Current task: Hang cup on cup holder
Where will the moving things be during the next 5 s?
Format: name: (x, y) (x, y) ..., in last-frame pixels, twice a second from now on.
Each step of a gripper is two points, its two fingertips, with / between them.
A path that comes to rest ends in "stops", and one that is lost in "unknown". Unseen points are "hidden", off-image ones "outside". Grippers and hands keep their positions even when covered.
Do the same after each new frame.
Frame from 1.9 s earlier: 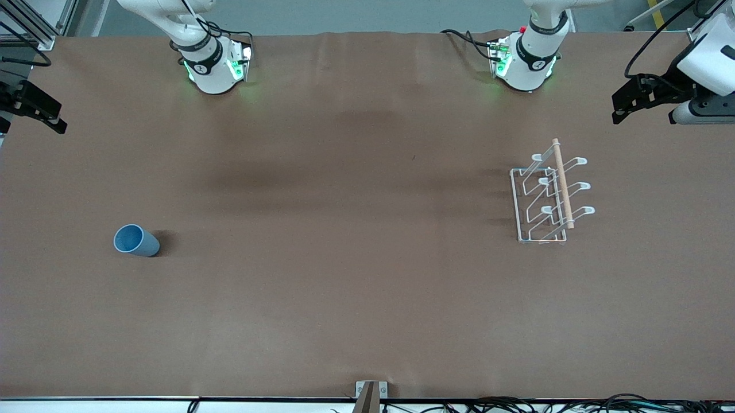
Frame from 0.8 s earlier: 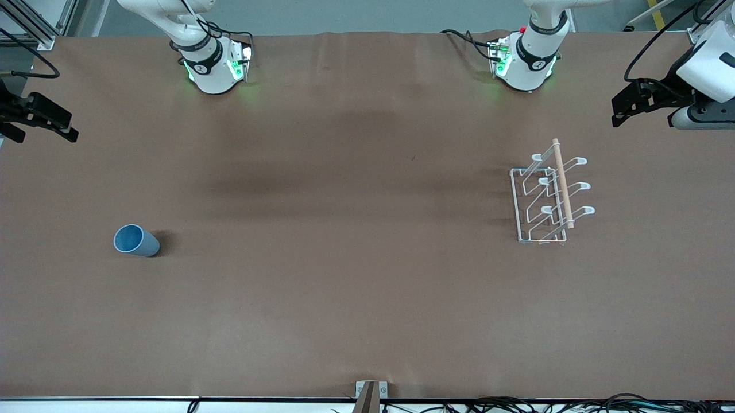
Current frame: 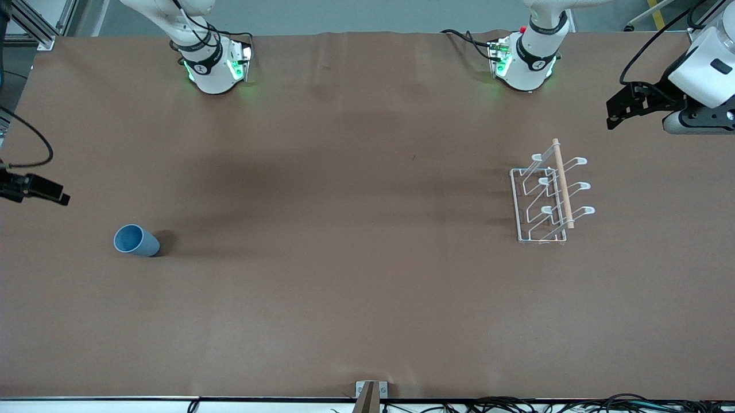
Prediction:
blue cup: (137, 241) (137, 241) (137, 241) (137, 240) (139, 238) (141, 235) (198, 214) (259, 191) (321, 168) (336, 149) (344, 136)
robot's left gripper: (610, 126)/(661, 126) (604, 128)/(654, 129) (604, 128)/(653, 129) (603, 128)/(652, 129) (603, 128)/(652, 130) (603, 128)/(652, 130) (578, 133)/(626, 140) (496, 125)/(540, 143) (425, 101)/(464, 127) (382, 122)/(412, 154) (367, 127)/(392, 161)
robot's right gripper: (23, 198)/(65, 202) (54, 230)/(86, 233) (82, 232)/(109, 234) (104, 235)/(127, 238) (123, 237)/(126, 237) (126, 235)/(128, 235) (168, 214)/(170, 213) (249, 200)/(250, 199) (311, 174)/(312, 173) (333, 152)/(334, 151) (333, 142)/(334, 141)

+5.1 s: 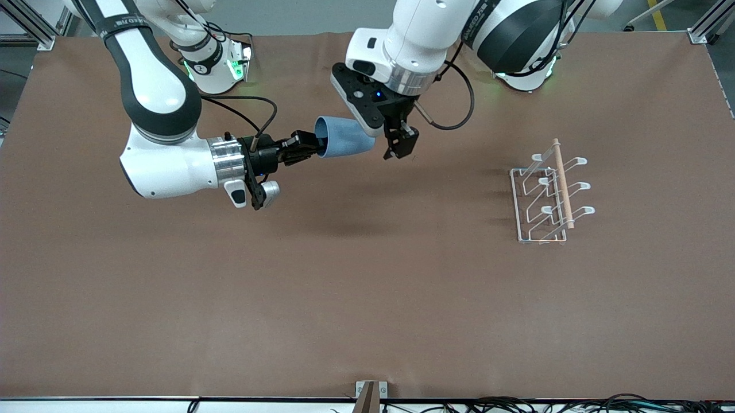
blue cup: (345, 137) (346, 140) (346, 140) (346, 141) (346, 142) (346, 144) (362, 151) (428, 164) (503, 175) (557, 180) (558, 187)
robot's left gripper: (363, 122)/(387, 157) (356, 100)/(378, 136) (352, 113)/(370, 151) (346, 125)/(361, 161) (343, 131)/(355, 163) (342, 135)/(352, 165) (351, 138)/(362, 168) (423, 155)/(437, 183) (512, 160)/(525, 190) (557, 171)/(566, 200) (578, 176)/(586, 206)
robot's right gripper: (334, 142)/(334, 141) (335, 145)/(336, 144) (335, 145)/(336, 144) (335, 146)/(336, 145) (335, 146)/(336, 145) (335, 147)/(336, 146) (332, 149)/(339, 142) (315, 162)/(326, 149) (229, 204)/(248, 196) (144, 213)/(173, 207) (63, 196)/(107, 190)

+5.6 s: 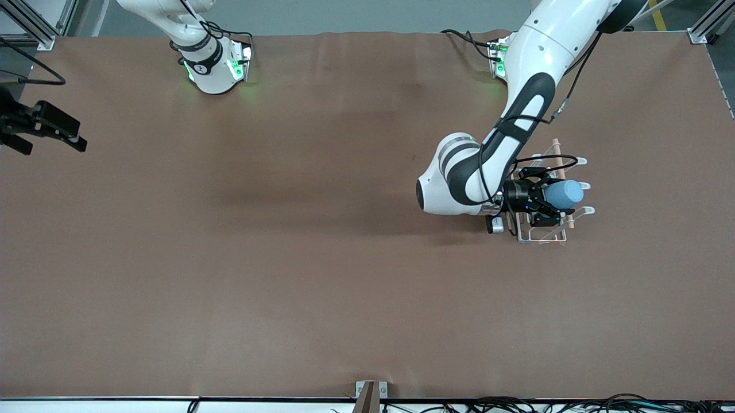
blue cup: (559, 195) (560, 198) (560, 201) (553, 207) (537, 214) stops
robot's left gripper: (566, 183)/(574, 210) (563, 186)/(571, 211) (568, 190)/(575, 216) (564, 189)/(574, 220) (565, 190)/(583, 221) (560, 182)/(591, 209) (532, 166)/(575, 187) (544, 161)/(596, 171) (582, 162)/(636, 168) (601, 141)/(654, 143) (591, 126)/(641, 127)
robot's right gripper: (33, 150)/(83, 147) (29, 141)/(79, 139) (23, 139)/(74, 138) (21, 142)/(72, 141) stops

